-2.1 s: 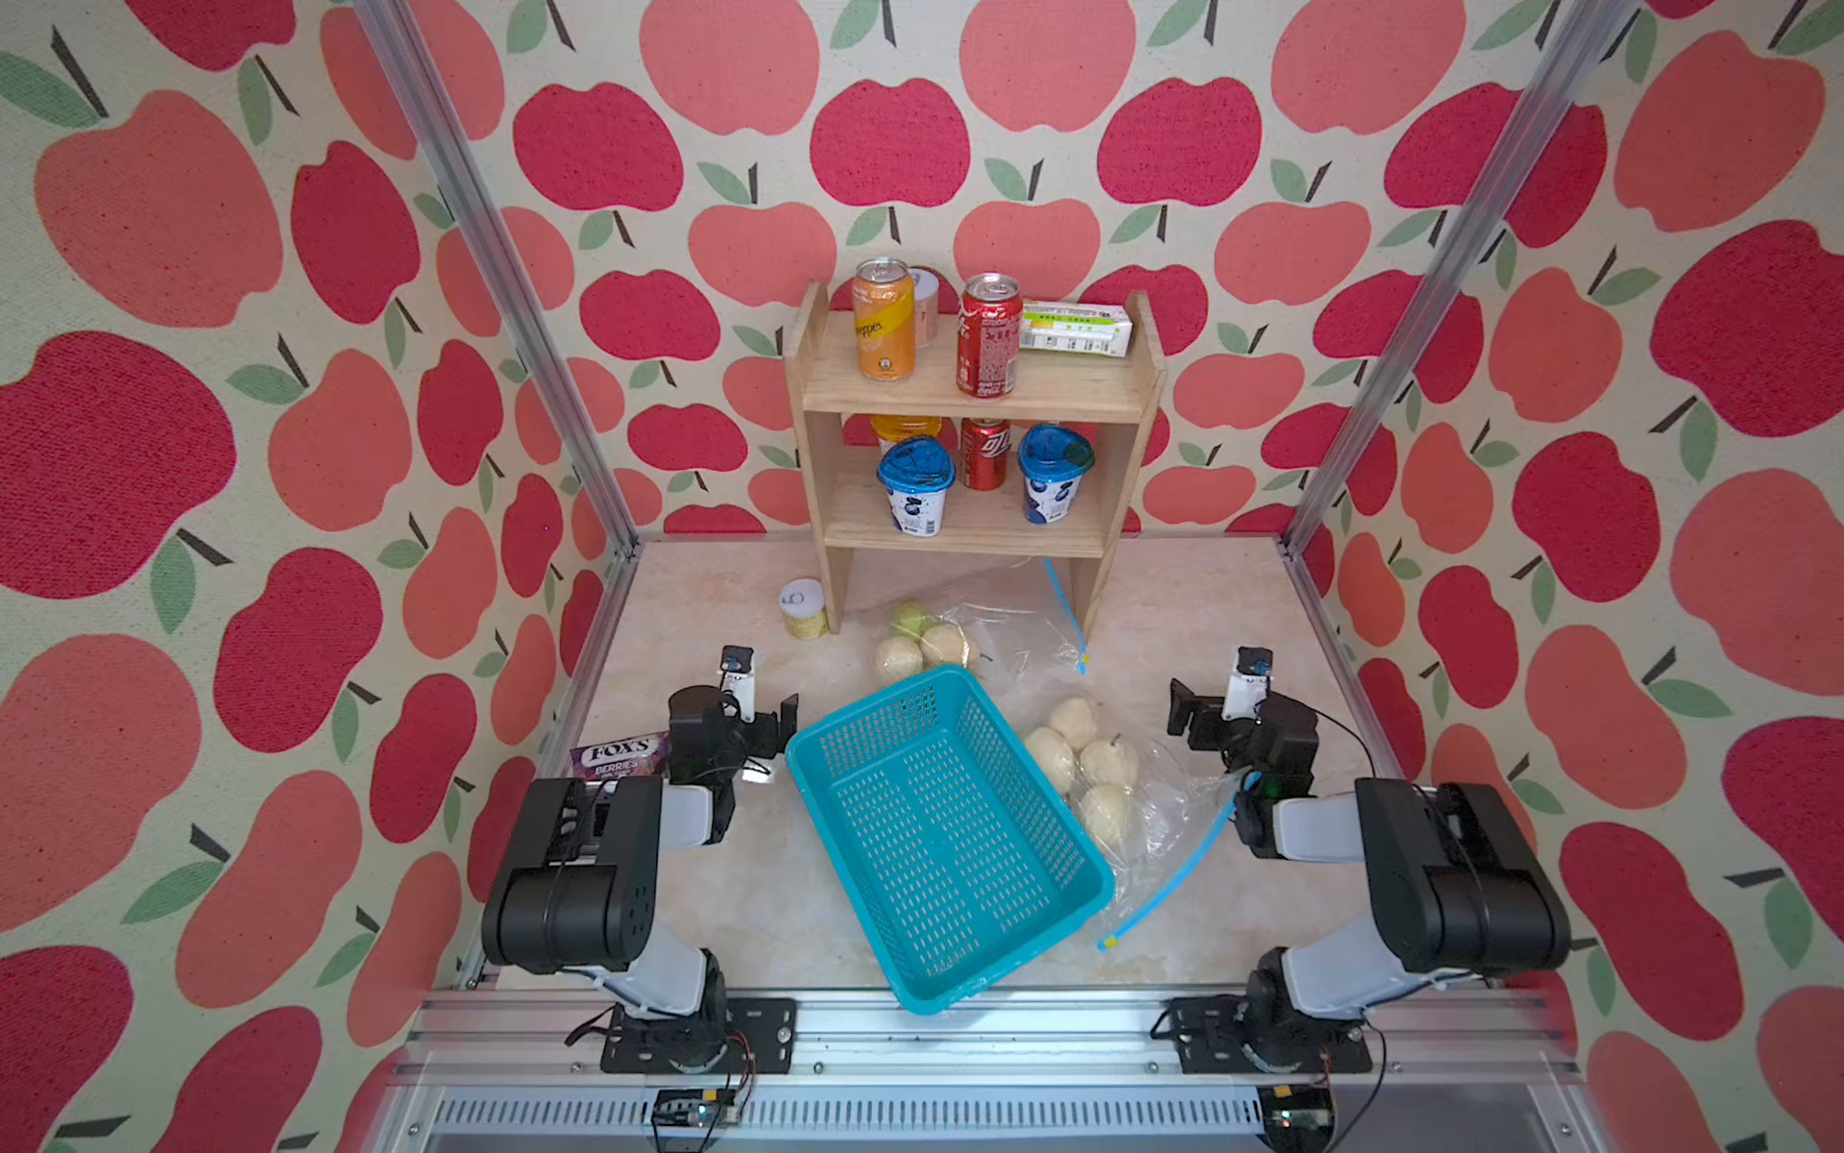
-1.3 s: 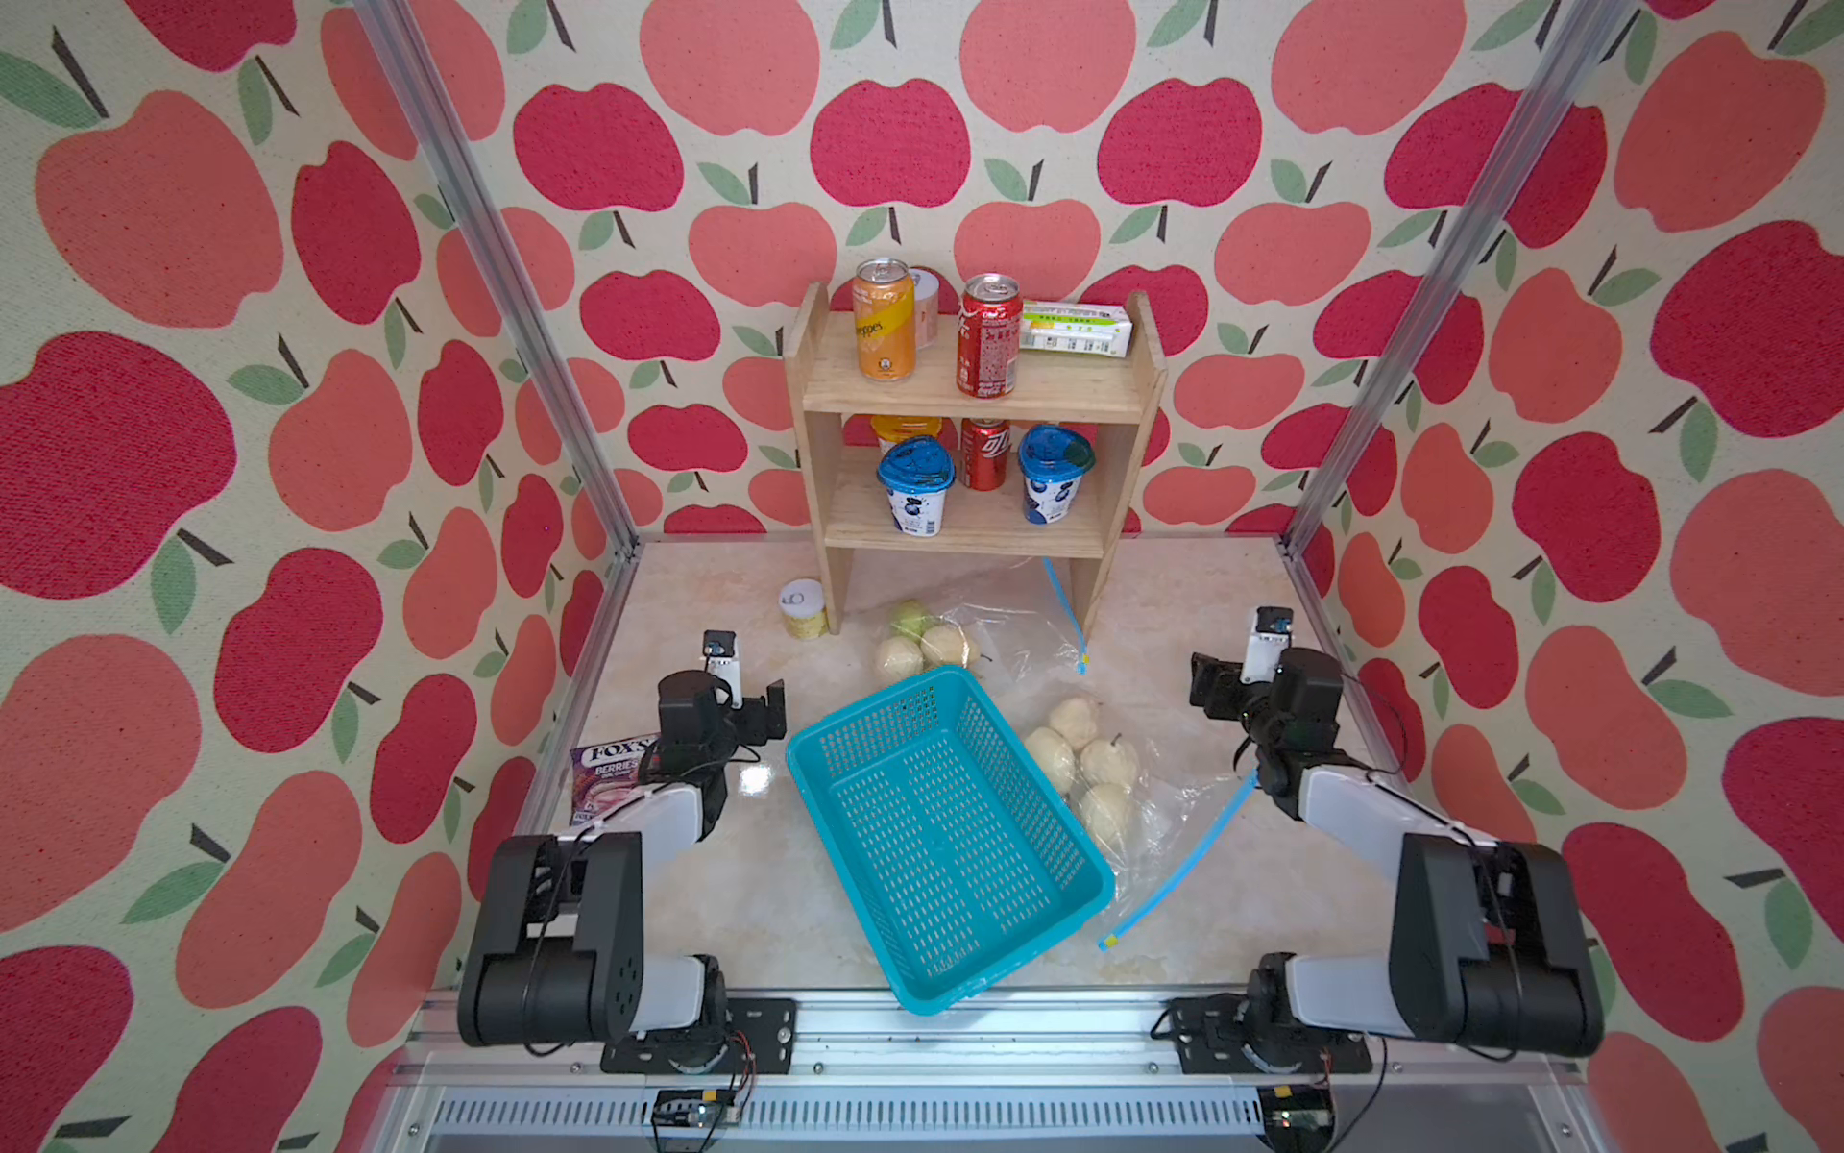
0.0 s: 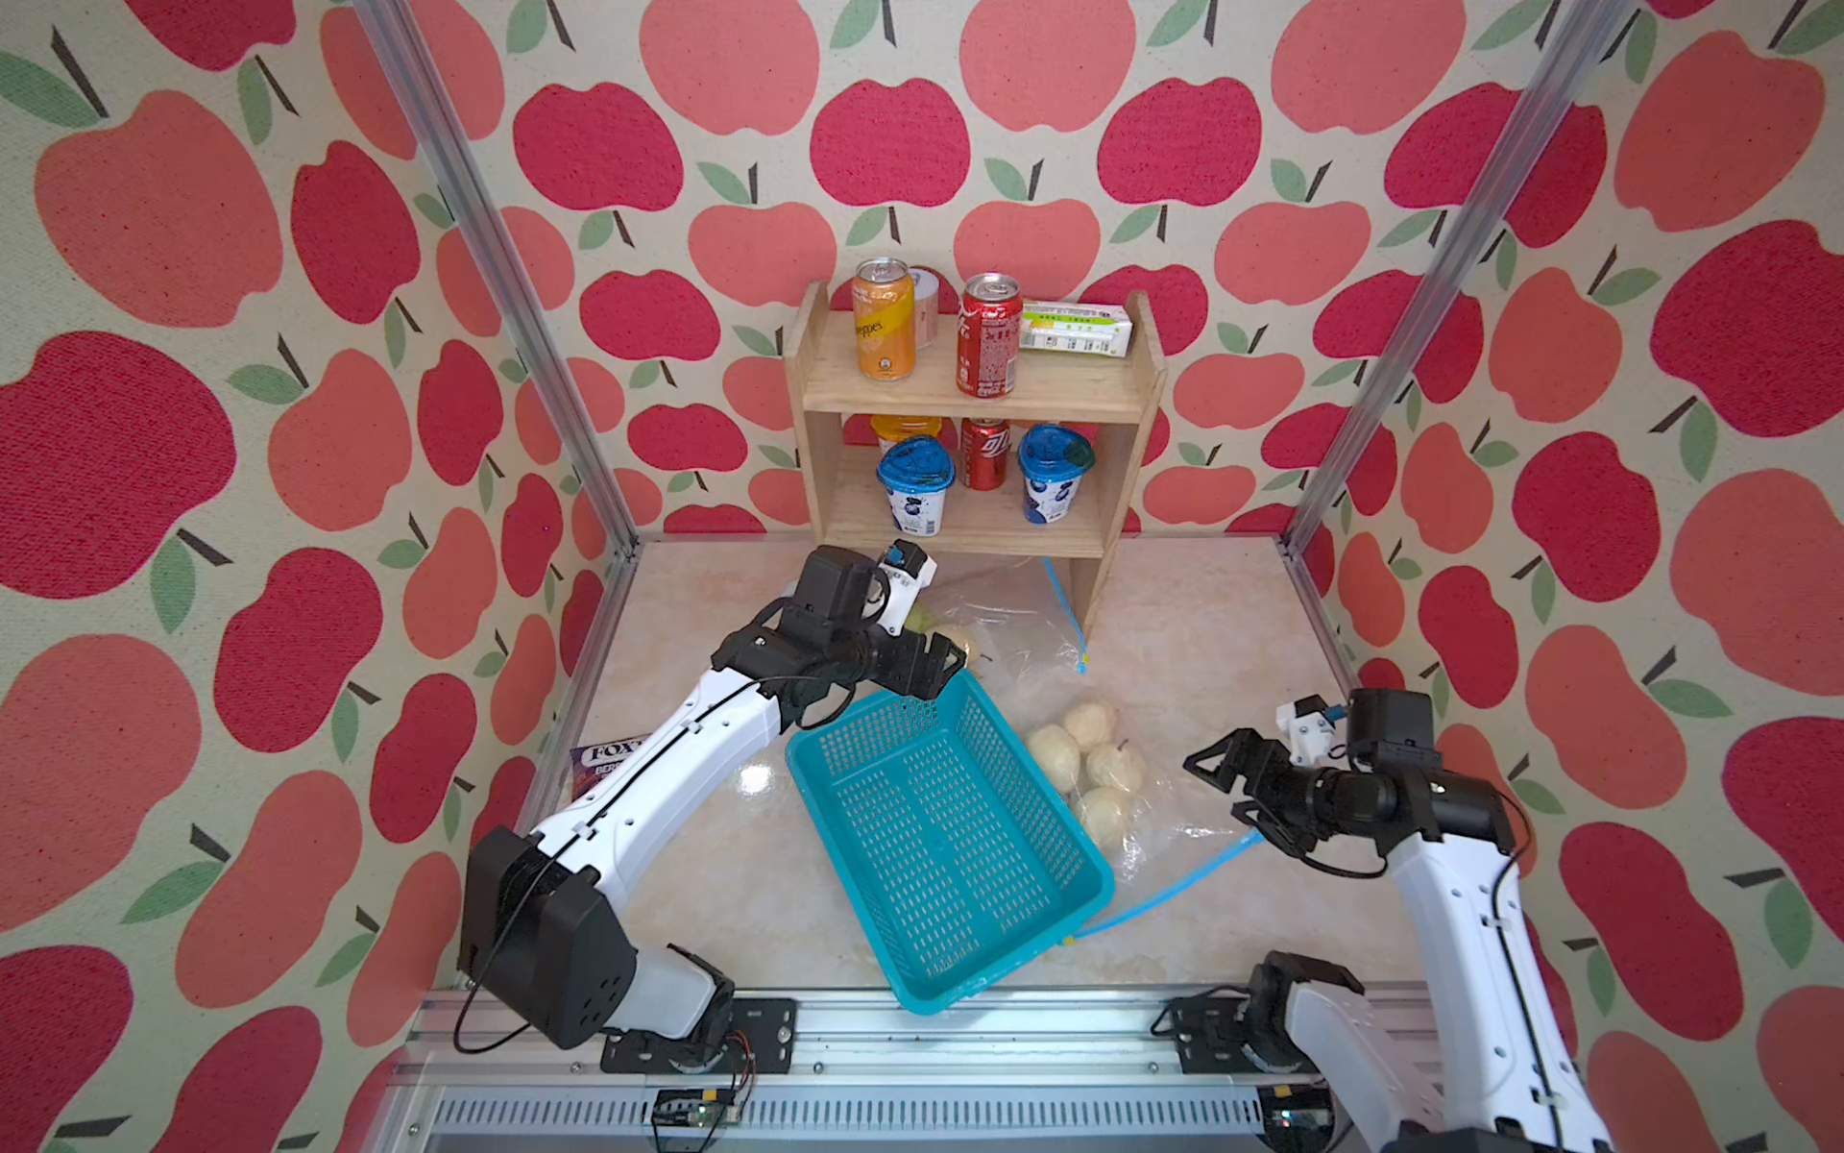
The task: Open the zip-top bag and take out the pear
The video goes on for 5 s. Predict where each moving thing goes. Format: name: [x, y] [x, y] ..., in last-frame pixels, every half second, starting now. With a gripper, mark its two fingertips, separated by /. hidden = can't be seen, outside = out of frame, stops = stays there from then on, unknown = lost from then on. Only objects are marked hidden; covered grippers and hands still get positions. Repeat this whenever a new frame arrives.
clear zip-top bag with blue zipper: [1132, 816] [1129, 816] [1176, 764] [1193, 718] [1188, 703] [1207, 703] [1260, 747] [1247, 736] [1235, 725] [1199, 682] [1187, 667]
pale yellow pear: [1086, 726] [1086, 724] [1115, 709] [1141, 683] [1145, 676] [1156, 673] [1184, 677] [1182, 675] [1179, 673] [1168, 666] [1156, 674]
pale yellow pear: [1052, 758] [1052, 758] [1109, 764] [1135, 721] [1141, 715] [1144, 707] [1158, 711] [1156, 708] [1153, 705] [1142, 693] [1130, 700]
pale yellow pear: [1115, 770] [1115, 770] [1155, 729] [1179, 692] [1186, 691] [1189, 691] [1218, 709] [1215, 708] [1211, 707] [1192, 691] [1171, 693]
pale yellow pear: [1103, 819] [1106, 819] [1181, 778] [1196, 738] [1188, 733] [1181, 733] [1192, 760] [1189, 756] [1186, 751] [1166, 723] [1151, 723]
robot's left gripper: [909, 638]/[963, 660] [914, 640]/[967, 662] [961, 620]/[1007, 657] [1133, 692]/[1170, 765] [1190, 678]/[1250, 735] [1199, 692]/[1200, 692] [1164, 631]/[1174, 640] [1171, 685]/[1209, 714] [1146, 689]/[1184, 721] [1123, 696]/[1152, 746] [1134, 700]/[1159, 766]
robot's right gripper: [1187, 759]/[1232, 805] [1198, 796]/[1214, 814] [1237, 648]/[1237, 649] [1241, 594]/[1241, 594] [1254, 586]/[1255, 586] [1251, 544]/[1285, 601] [1265, 612]/[1336, 654] [1303, 718]/[1371, 783] [1255, 737]/[1301, 790] [1233, 669]/[1235, 671] [1218, 622]/[1219, 623]

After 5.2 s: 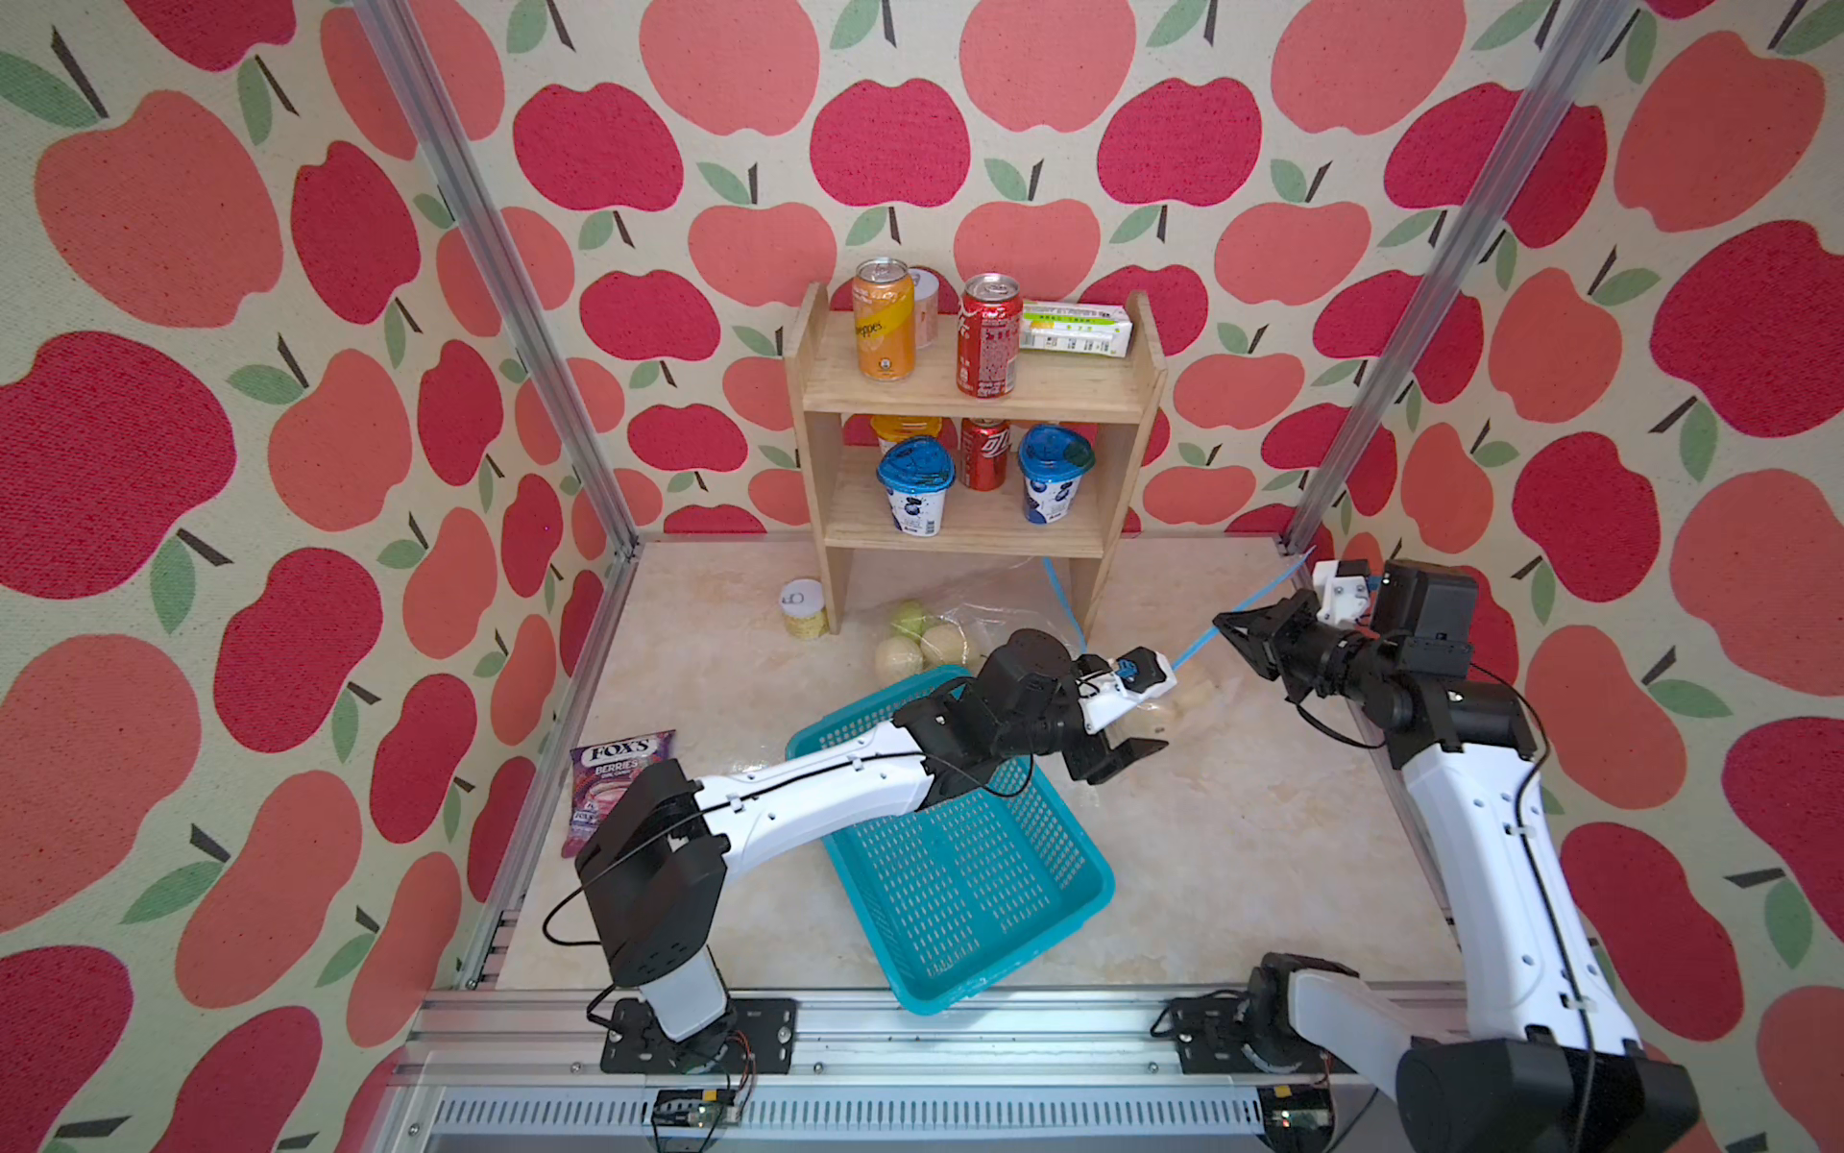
clear zip-top bag with blue zipper: [1184, 663] [1184, 663] [1170, 675] [1140, 675] [1135, 683] [1132, 692] [1132, 690] [1126, 683] [1116, 674] stops
pale yellow pear: [1152, 677] [1152, 677] [1144, 683] [1109, 694] [1103, 701] [1101, 706] [1100, 704] [1080, 699] [1040, 694] [1032, 681] [1029, 674]
pale yellow pear: [1126, 703] [1126, 703] [1124, 709] [1097, 706] [1092, 715] [1089, 724] [1088, 722] [1076, 722] [1053, 725] [1046, 715] [1039, 711]
pale yellow pear: [1164, 695] [1164, 695] [1176, 692] [1146, 713] [1141, 719] [1138, 724] [1138, 722] [1123, 727] [1090, 743] [1082, 733] [1071, 734]
pale yellow pear: [1147, 724] [1147, 724] [1144, 724] [1160, 729] [1161, 734] [1161, 738] [1160, 737] [1146, 748] [1118, 771] [1109, 758] [1104, 755]
robot's left gripper: [1137, 685]/[1163, 742] [1146, 682]/[1157, 701] [1143, 646]/[1144, 648] [1126, 613]/[1126, 614] [1117, 650]/[1117, 652] [1103, 649]/[1103, 650] [1104, 648]/[1104, 650] [1097, 624]/[1097, 625] [1056, 564]/[1057, 565] [1060, 557]/[1060, 558] [1064, 573]/[1065, 574]
robot's right gripper: [1218, 616]/[1218, 617] [1218, 615]/[1219, 616] [1215, 574]/[1247, 613] [1163, 600]/[1204, 578] [1133, 639]/[1154, 596] [1116, 644]/[1127, 605] [1095, 639]/[1100, 616] [1117, 614]/[1119, 609] [1230, 625]/[1234, 622] [1272, 647]/[1278, 645] [1220, 629]/[1282, 594]

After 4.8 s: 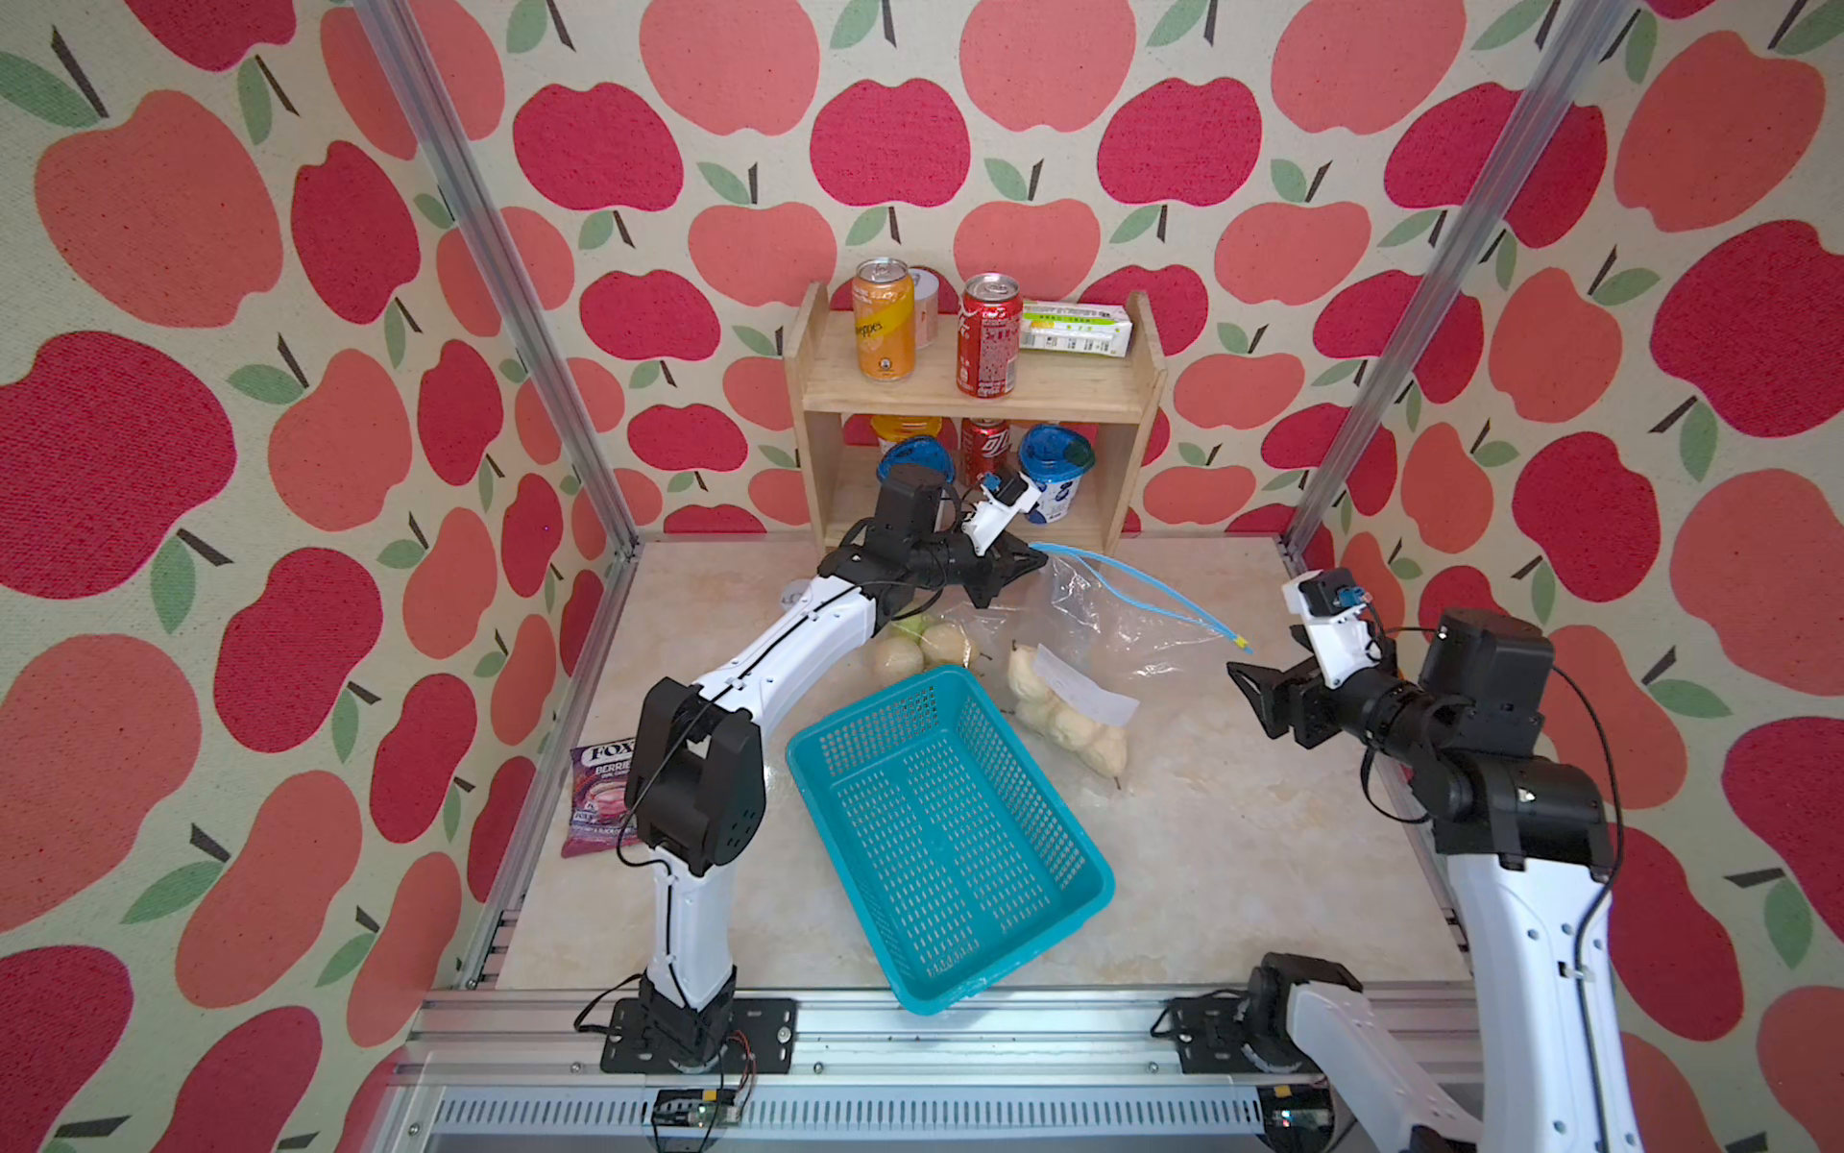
clear zip-top bag with blue zipper: [1112, 660] [1117, 675] [1118, 677] [1131, 677] [1197, 677] [1262, 661] [1262, 721] [1256, 726] [1236, 735] [1227, 735] [1216, 732]
pale yellow pear: [1029, 672] [1031, 679] [1034, 677] [1049, 678] [1121, 682] [1261, 651] [1239, 683] [1233, 692] [1219, 692] stops
pale yellow pear: [1040, 709] [1038, 714] [1037, 712] [1052, 713] [1129, 717] [1283, 666] [1259, 715] [1248, 724] [1233, 735] stops
pale yellow pear: [1072, 729] [1069, 742] [1066, 741] [1081, 741] [1155, 743] [1318, 664] [1291, 718] [1291, 718] [1279, 715] stops
pale yellow pear: [1103, 752] [1106, 760] [1106, 761] [1120, 762] [1190, 768] [1335, 694] [1302, 767] [1299, 770] [1291, 775] stops
robot's left gripper: [1047, 560]/[1048, 561] [1072, 579]/[1073, 580] [1076, 578]/[1077, 579] [1076, 578]/[1077, 579] [1133, 532]/[1153, 576] [1156, 577]/[1194, 587] [1130, 695]/[1174, 677] [1148, 667]/[1181, 643] [1155, 680]/[1169, 669] [1155, 678]/[1156, 678] [1141, 671]/[1141, 670]
robot's right gripper: [1228, 661]/[1291, 631] [1187, 594]/[1241, 569] [1163, 616]/[1210, 591] [1165, 627]/[1189, 613] [1278, 605]/[1279, 605] [1232, 618]/[1233, 618] [1177, 657]/[1183, 658] [1165, 681]/[1176, 683] [1198, 661]/[1249, 678] [1347, 688]/[1406, 744] [1327, 720]/[1379, 773]

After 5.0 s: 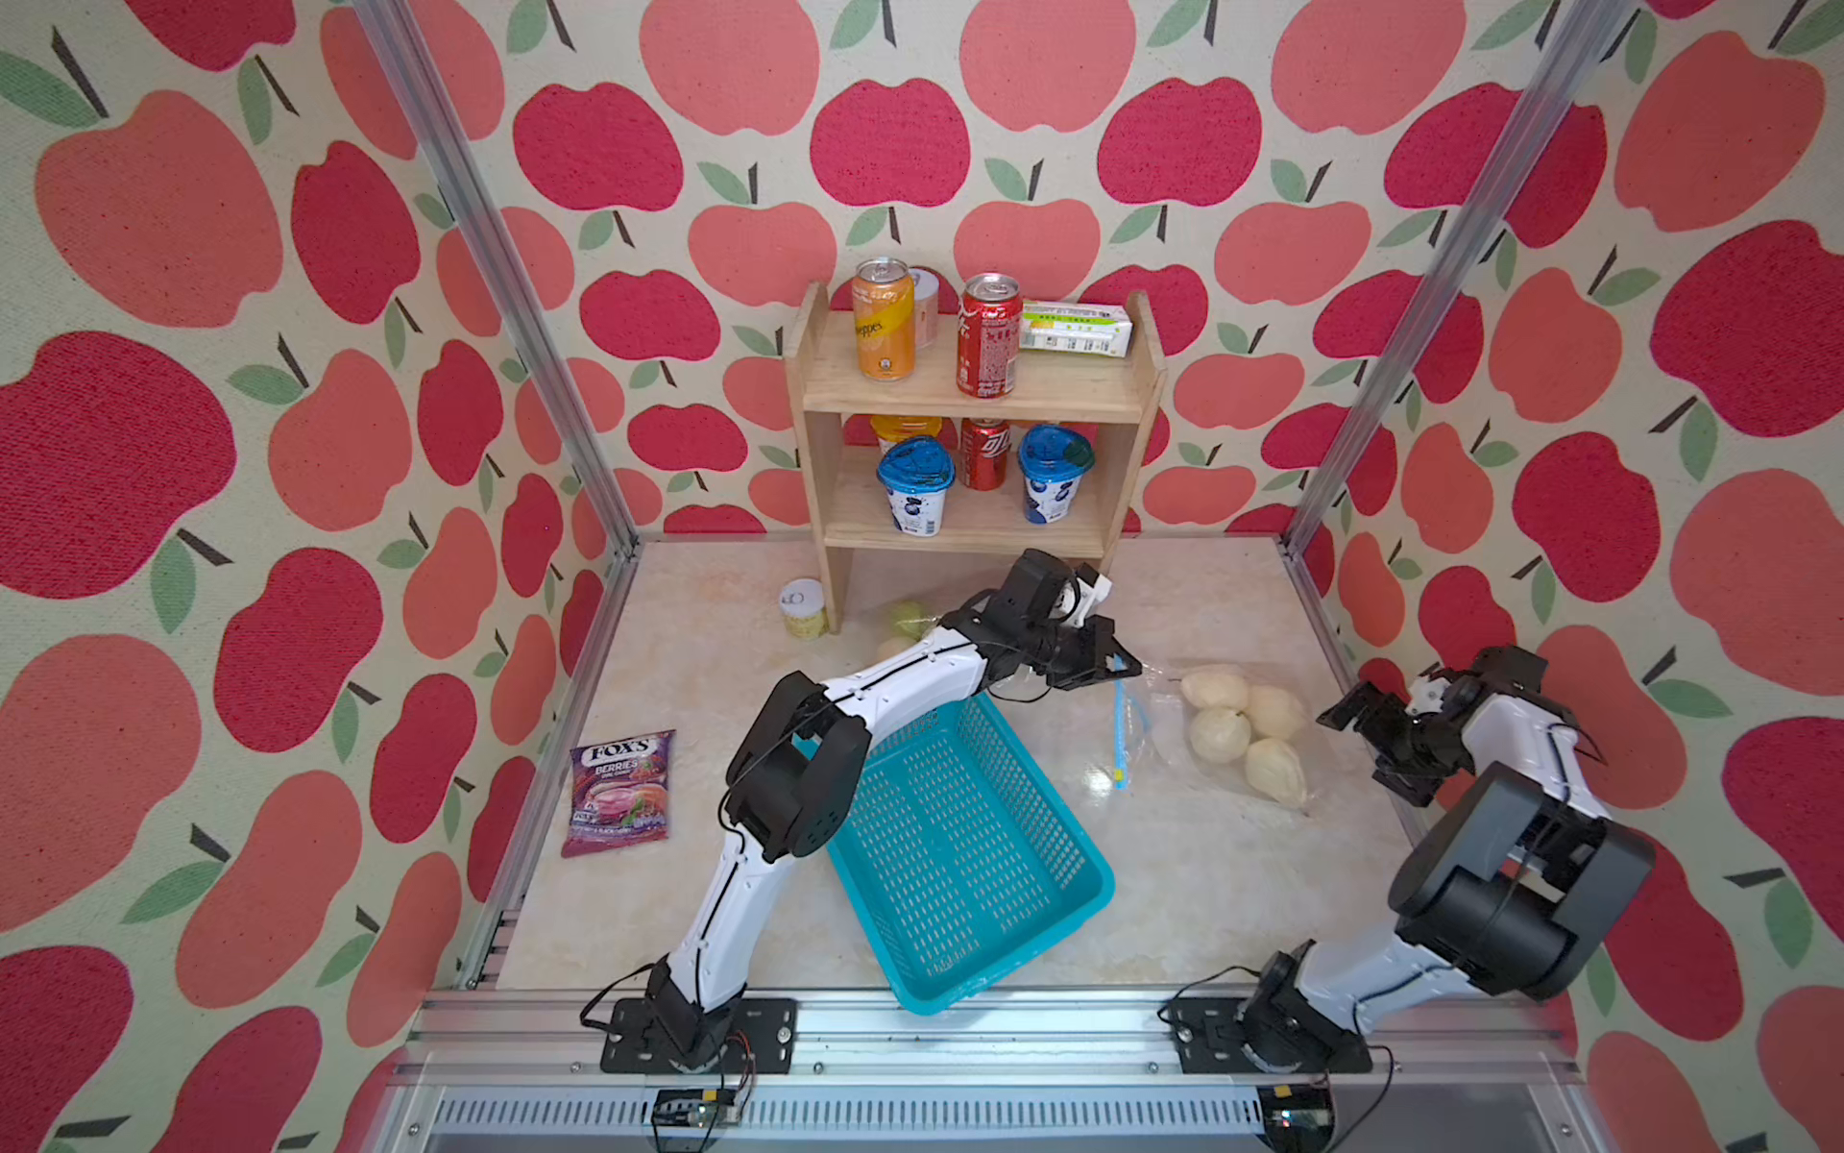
clear zip-top bag with blue zipper: [1216, 732] [1216, 732] [1222, 729] [1244, 716] [1240, 708] [1236, 700] [1241, 696] [1233, 708] [1225, 721] [1244, 728] [1264, 736]
pale yellow pear: [1213, 689] [1212, 689] [1218, 687] [1243, 682] [1208, 691] [1173, 700] [1165, 709] [1131, 726] [1098, 744] [1082, 748] [1066, 752]
pale yellow pear: [1219, 735] [1218, 734] [1220, 731] [1233, 727] [1217, 733] [1202, 738] [1210, 728] [1168, 715] [1127, 703] [1132, 709] [1137, 714]
pale yellow pear: [1273, 712] [1273, 711] [1277, 700] [1295, 667] [1258, 675] [1222, 683] [1217, 678] [1202, 685] [1187, 692] [1200, 696] [1213, 700]
pale yellow pear: [1276, 773] [1275, 771] [1276, 759] [1293, 722] [1278, 687] [1262, 651] [1257, 651] [1218, 695] [1179, 738] [1190, 743] [1202, 748]
robot's left gripper: [1141, 671]/[1141, 670] [1136, 682]/[1137, 681] [1142, 691]/[1143, 690] [1169, 701]/[1170, 700] [1152, 717]/[1161, 716] [1139, 721]/[1168, 717] [1152, 721]/[1153, 720] [1134, 699]/[1136, 699] [1163, 682]/[1164, 682] [1184, 700]/[1185, 700] [1180, 702]/[1186, 702]
robot's right gripper: [1327, 720]/[1379, 773] [1307, 718]/[1336, 751] [1328, 718]/[1329, 718] [1351, 634]/[1352, 635] [1344, 604]/[1345, 604] [1305, 583]/[1305, 583] [1304, 570]/[1304, 570] [1307, 562]/[1307, 562] [1321, 634]/[1364, 659] [1326, 633]/[1408, 664] [1275, 648]/[1327, 671]

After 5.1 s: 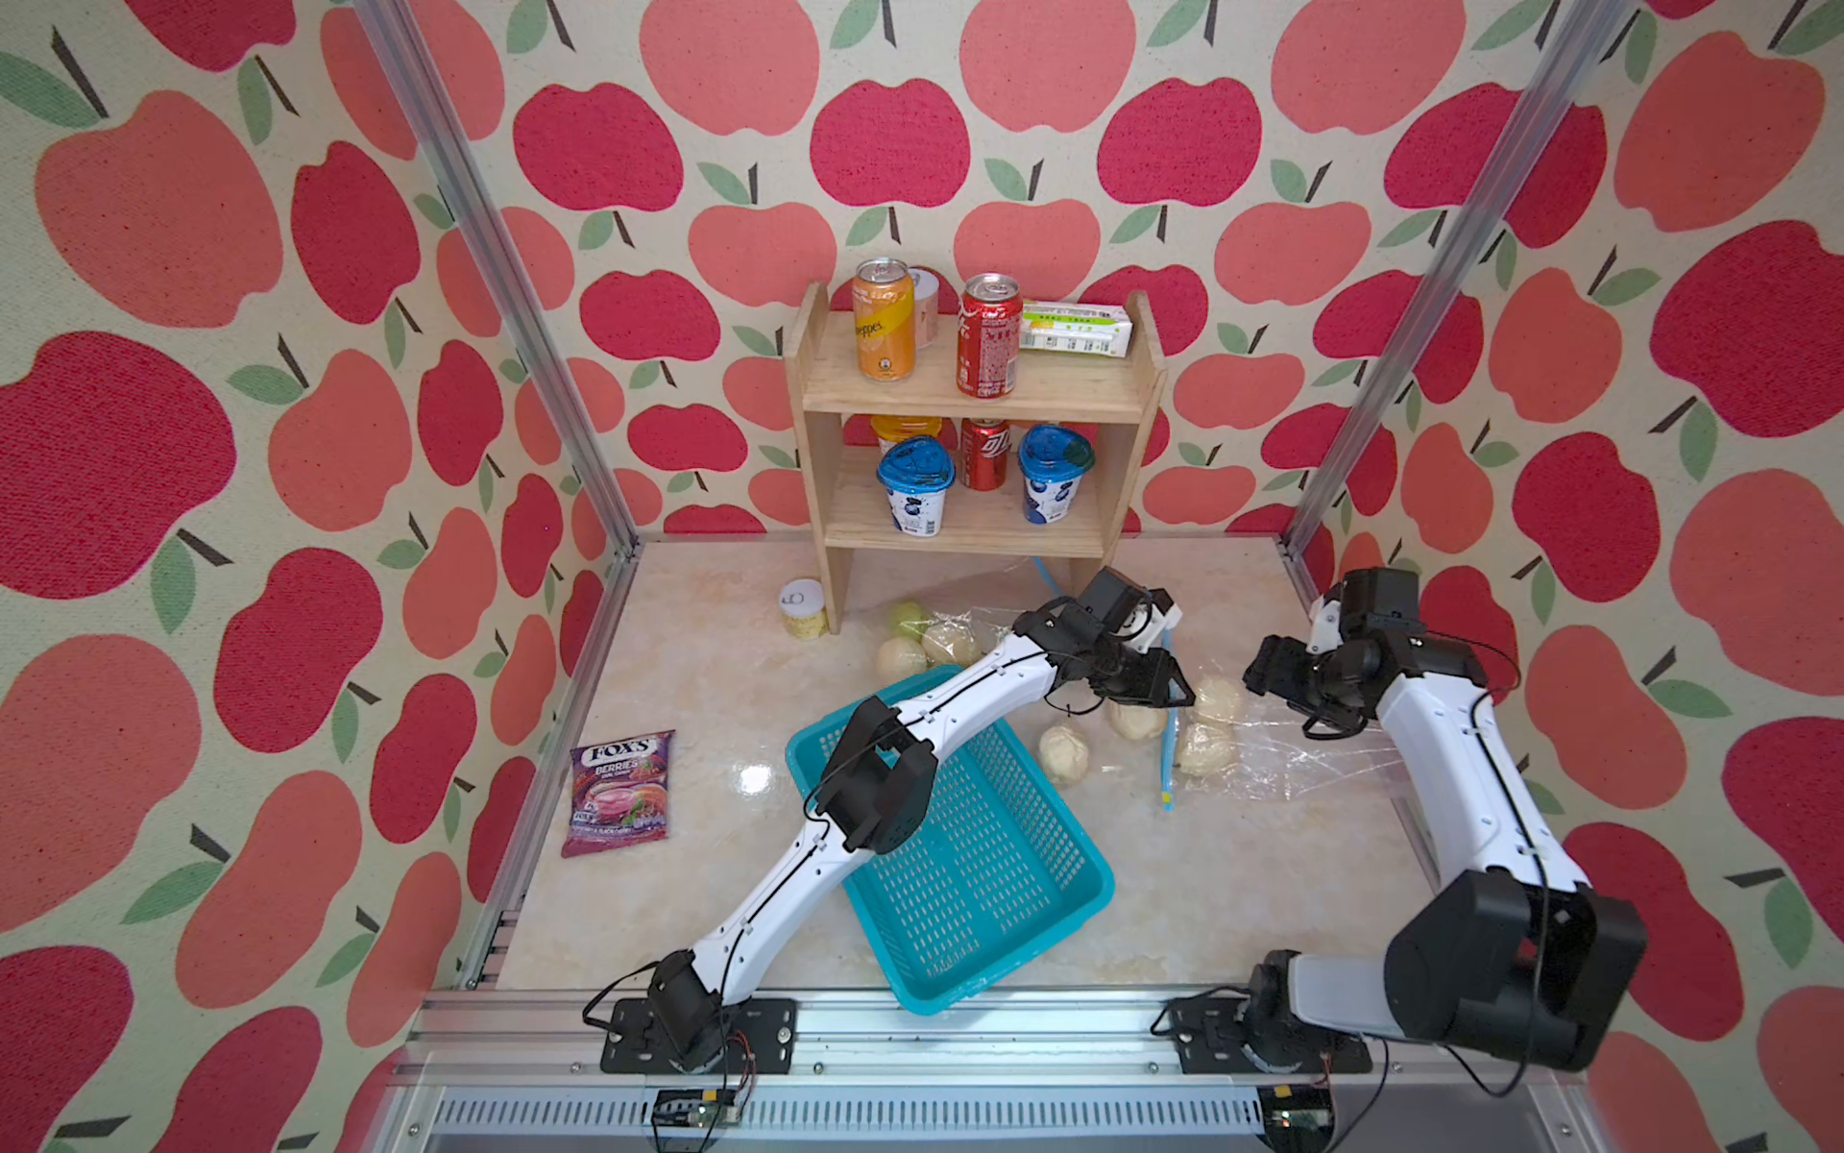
pale yellow pear: [1138, 715] [1115, 704] [1101, 697] [1102, 690] [1108, 691] [1117, 697] [1125, 695] [1135, 680] [1052, 700] [980, 752] [936, 767]
robot's left gripper: [1176, 700]/[1196, 701] [1101, 693]/[1161, 698] [1078, 656]/[1143, 665] [1090, 669]/[1140, 696] [1101, 671]/[1145, 709] [1105, 674]/[1149, 717] [1110, 697]/[1141, 730] [1125, 672]/[1160, 703] [1023, 687]/[1069, 713] [952, 741]/[998, 758] [917, 757]/[969, 775]
robot's right gripper: [1250, 672]/[1302, 697] [1250, 709]/[1300, 753] [1247, 704]/[1292, 749] [1241, 697]/[1283, 742] stops

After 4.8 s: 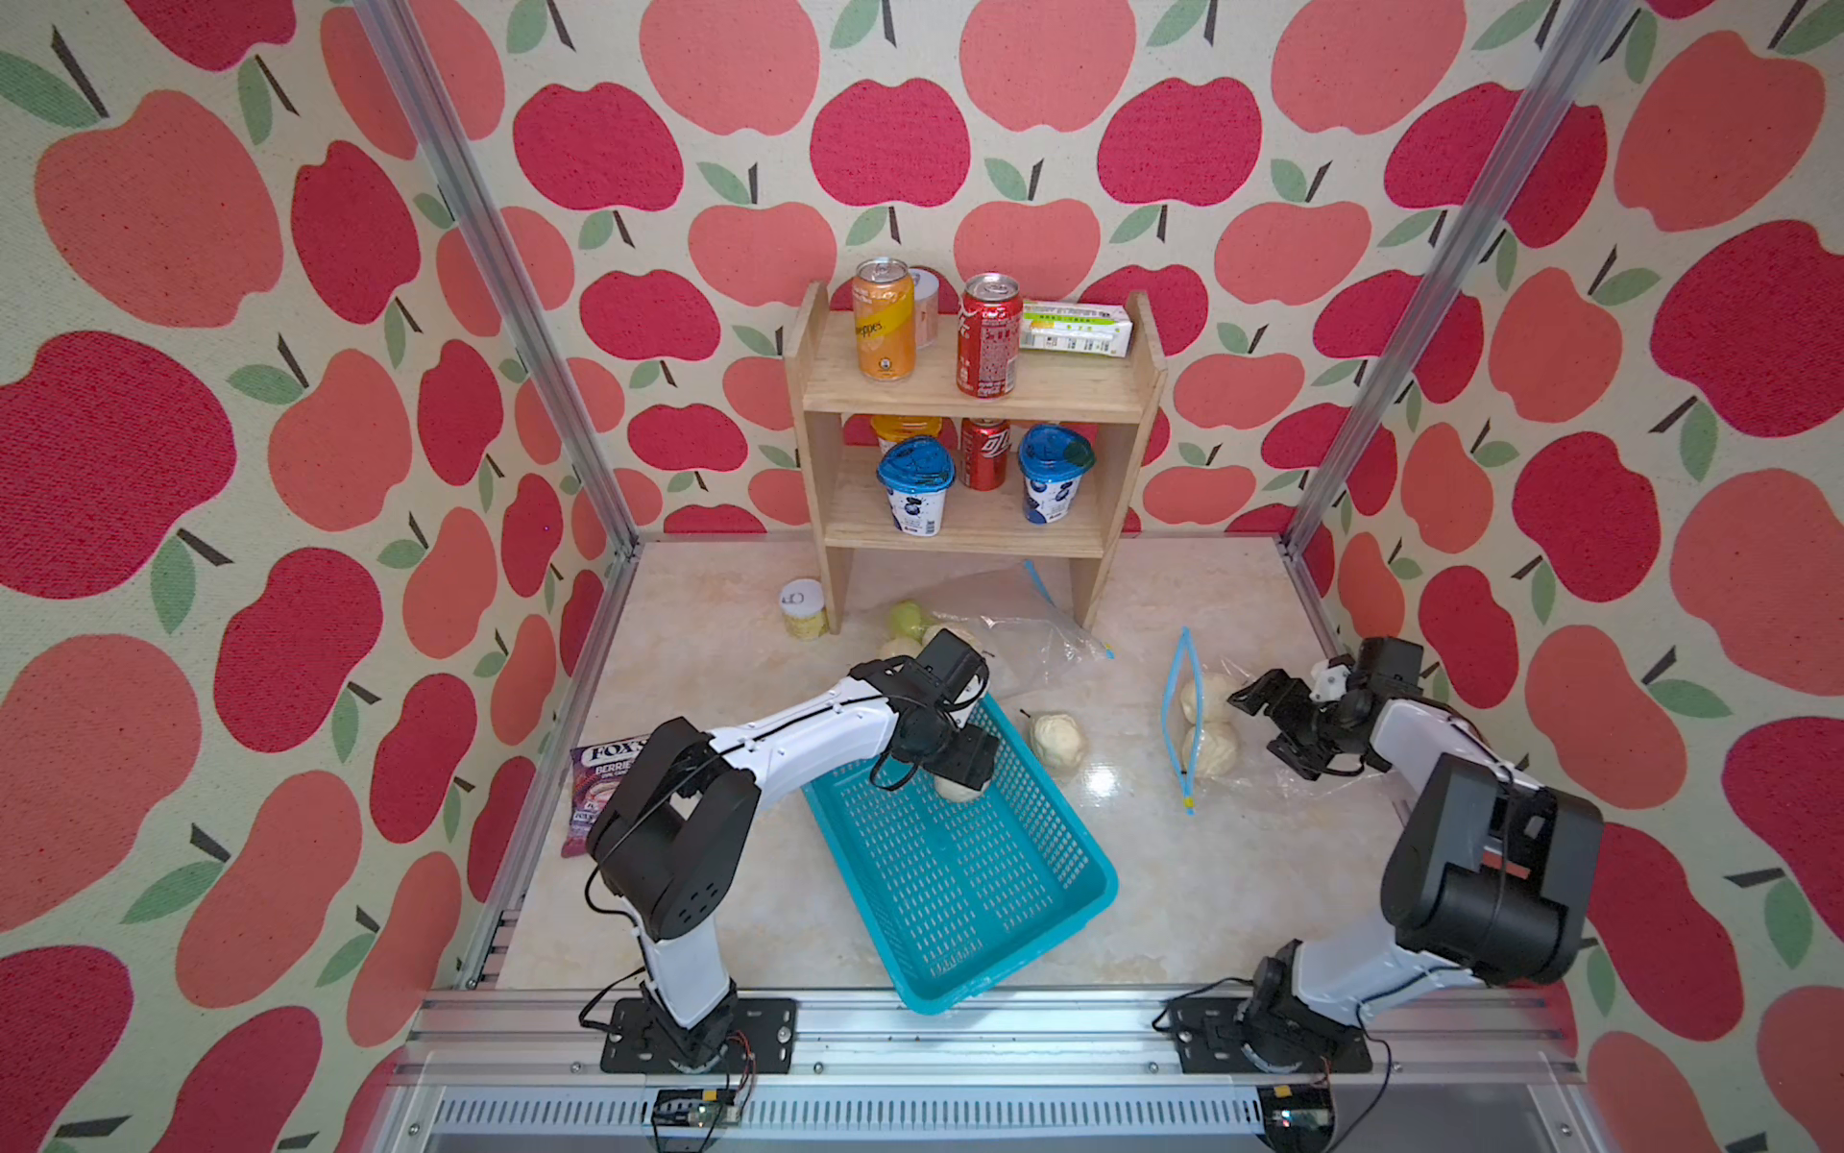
pale yellow pear: [1057, 741] [1057, 741] [1057, 741] [1057, 741] [1057, 741] [1060, 741] [1064, 740] [1069, 732] [1046, 711] [929, 720] [883, 727]
pale yellow pear: [959, 775] [902, 756] [878, 745] [904, 750] [922, 753] stops
teal plastic basket: [954, 839] [927, 817] [909, 804] stops
robot's left gripper: [937, 755]/[989, 774] [881, 749]/[937, 760] [852, 720]/[913, 728] [979, 687]/[1038, 726] [1041, 695]/[1095, 736] [1041, 714]/[1097, 754] [1032, 732]/[1095, 764] [1039, 728]/[1088, 754] [1042, 673]/[1095, 699] [878, 722]/[929, 730] [877, 710]/[945, 720]

